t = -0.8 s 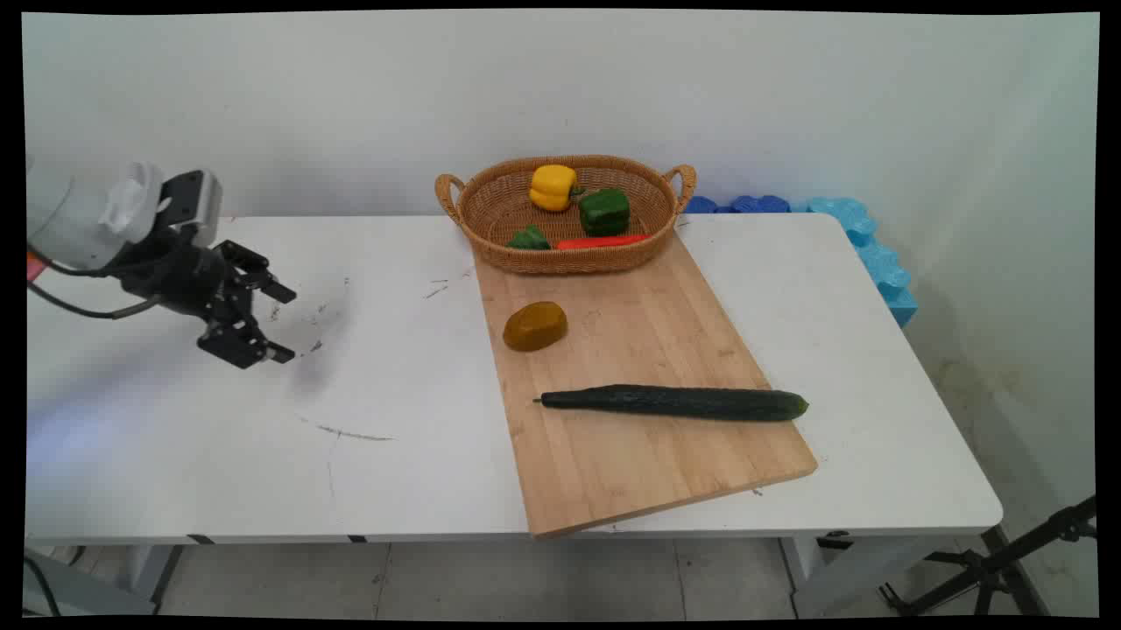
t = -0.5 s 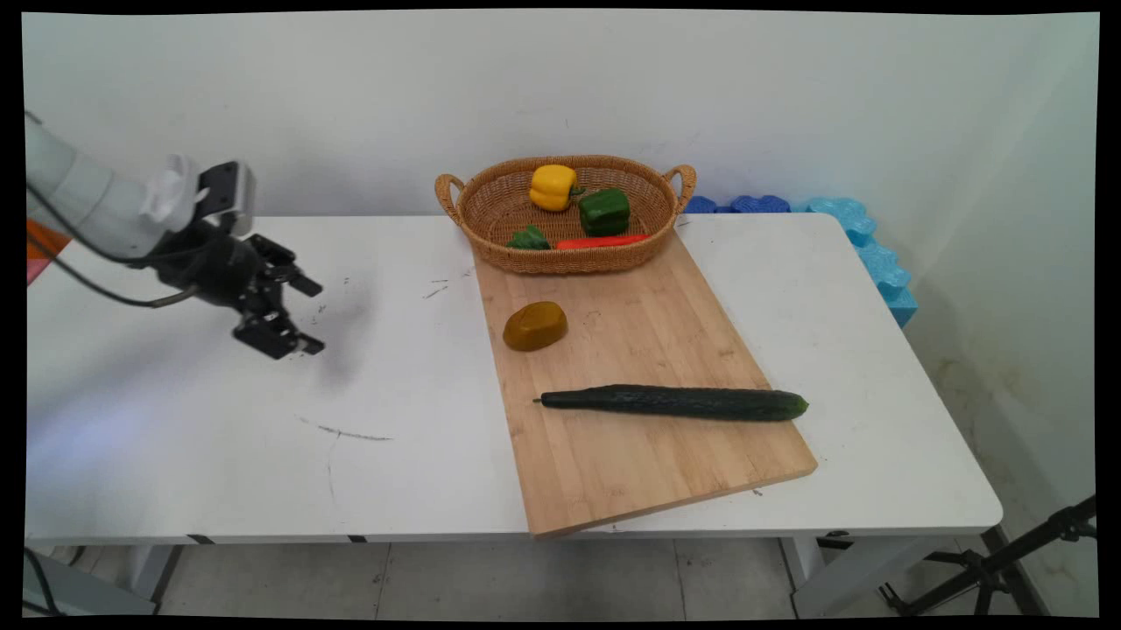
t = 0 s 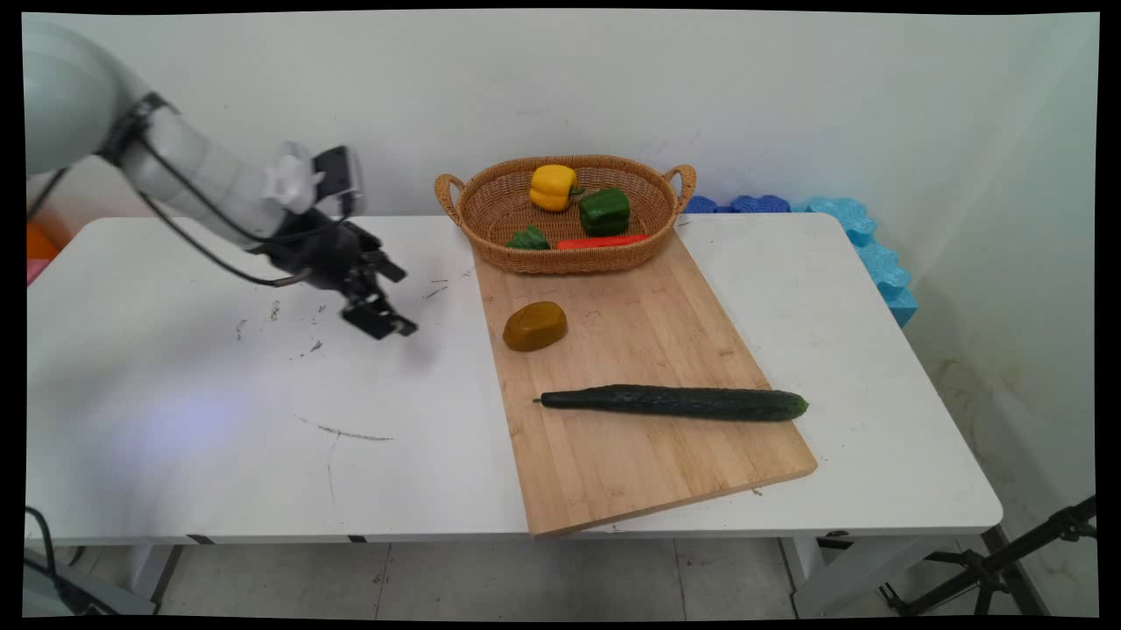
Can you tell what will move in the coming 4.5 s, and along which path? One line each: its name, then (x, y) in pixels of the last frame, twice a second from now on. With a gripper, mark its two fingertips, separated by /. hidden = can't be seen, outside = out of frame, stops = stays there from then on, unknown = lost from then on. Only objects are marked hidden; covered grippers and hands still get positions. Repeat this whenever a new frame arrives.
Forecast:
brown kiwi fruit: (534, 326) (534, 326) (534, 326) (534, 326) (536, 326) (539, 306) (545, 261) (536, 212) (515, 178) (502, 171)
gripper: (413, 329)/(403, 275) (488, 329)/(472, 279) (533, 338)/(516, 289) (551, 348)/(532, 302) (554, 345)/(537, 308) (556, 322)/(540, 291) (563, 276)/(547, 246) (553, 230)/(538, 199) (531, 196)/(517, 165) (518, 190)/(504, 155)

